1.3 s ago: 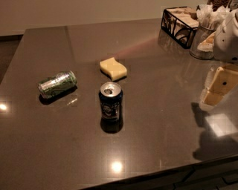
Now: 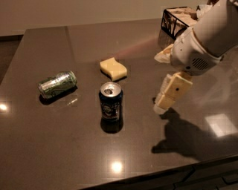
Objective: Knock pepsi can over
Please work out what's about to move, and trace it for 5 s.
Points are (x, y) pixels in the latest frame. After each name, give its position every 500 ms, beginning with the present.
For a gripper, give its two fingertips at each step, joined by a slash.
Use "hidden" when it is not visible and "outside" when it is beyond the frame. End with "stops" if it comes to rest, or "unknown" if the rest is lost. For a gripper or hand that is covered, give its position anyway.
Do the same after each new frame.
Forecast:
blue pepsi can: (111, 102) (111, 102) (111, 102) (111, 102) (110, 102) (118, 99) (131, 98) (141, 98) (145, 96) (141, 95) (131, 94)
robot gripper: (158, 111)/(156, 58) (134, 124)/(131, 68) (115, 135)/(112, 78) (106, 123)/(107, 81) (102, 110)/(103, 90) (108, 105)/(109, 86) (121, 104)/(121, 85) (131, 104)/(130, 86) (136, 103)/(135, 85) (135, 104)/(134, 82) (133, 109)/(133, 76)

